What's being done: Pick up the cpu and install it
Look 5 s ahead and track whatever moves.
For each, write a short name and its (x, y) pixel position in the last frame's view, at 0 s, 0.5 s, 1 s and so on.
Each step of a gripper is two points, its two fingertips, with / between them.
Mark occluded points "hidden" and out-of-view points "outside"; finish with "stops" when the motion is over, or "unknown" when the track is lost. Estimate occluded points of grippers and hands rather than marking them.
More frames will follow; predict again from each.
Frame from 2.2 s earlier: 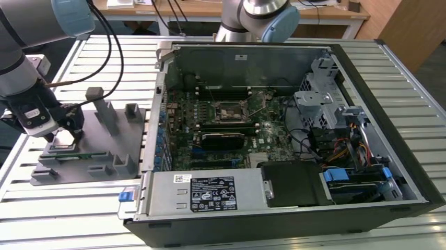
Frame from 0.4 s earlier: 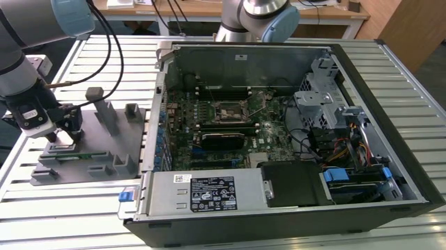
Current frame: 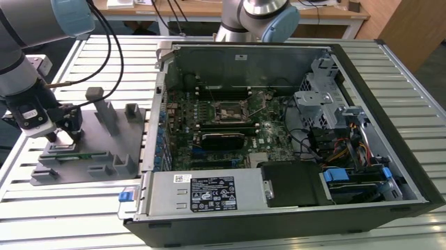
silver square CPU: (65, 139) (62, 136) (59, 133) (57, 132) (56, 130) (55, 129) (53, 127) (52, 126) (50, 125) (49, 123) (47, 121)
gripper: (79, 142)/(59, 143) (77, 140)/(57, 141) (75, 137)/(55, 138) (72, 135)/(52, 136) (71, 133)/(51, 134) (71, 132)/(50, 133) (70, 131)/(49, 132) (68, 129)/(48, 131) (68, 128)/(47, 130) stops

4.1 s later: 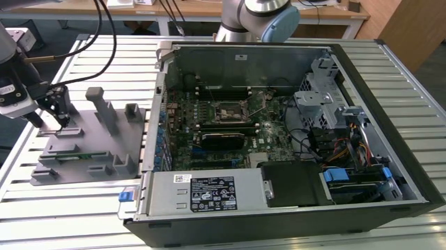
silver square CPU: (50, 124) (49, 123) (47, 121) (45, 119) (44, 117) (42, 115) (39, 112) (36, 109) (33, 105) (30, 102) (27, 98)
gripper: (67, 128)/(47, 129) (67, 127)/(46, 128) (66, 126)/(44, 127) (64, 124)/(43, 125) (63, 122)/(41, 123) (60, 119)/(38, 120) (58, 116)/(35, 117) (55, 113)/(32, 114) (53, 110)/(30, 111) (51, 107)/(28, 108) (49, 102)/(25, 104)

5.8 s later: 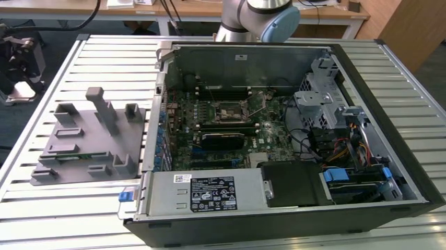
silver square CPU: (22, 92) (18, 87) (14, 82) (10, 77) (7, 73) (6, 72) (9, 72) (14, 72) (19, 72) (25, 72) (33, 72)
gripper: (44, 96)/(19, 97) (41, 92)/(15, 93) (37, 88)/(12, 89) (34, 84)/(8, 84) (31, 80)/(4, 81) (30, 78)/(3, 79) (33, 78)/(7, 79) (38, 78)/(11, 79) (43, 78)/(16, 79) (49, 78)/(23, 79) (56, 78)/(29, 79)

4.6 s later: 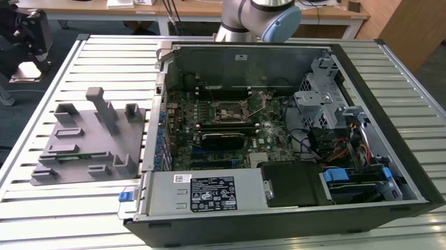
silver square CPU: (26, 72) (34, 72) (41, 72) (51, 72) (59, 72) (66, 72) (72, 72) (79, 72) (85, 72) (91, 72) (97, 72)
gripper: (51, 78)/(24, 79) (57, 78)/(30, 79) (63, 78)/(37, 79) (73, 78)/(46, 79) (80, 78)/(54, 79) (87, 78)/(61, 79) (92, 78)/(67, 79) (98, 78)/(73, 79) (103, 78)/(78, 79) (109, 78)/(84, 79) (114, 78)/(89, 79)

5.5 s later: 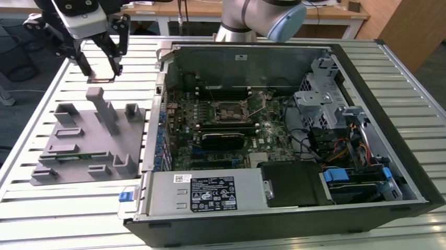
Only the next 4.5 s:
silver square CPU: (102, 72) (106, 73) (109, 73) (113, 73) (116, 74) (120, 74) (123, 74) (126, 75) (128, 75) (131, 75)
gripper: (120, 78)/(95, 79) (124, 78)/(99, 79) (127, 79)/(102, 79) (130, 79)/(106, 80) (133, 79)/(109, 80) (136, 79)/(112, 80) (139, 80)/(115, 80) (142, 80)/(118, 81) (144, 80)/(120, 81) (147, 80)/(123, 81)

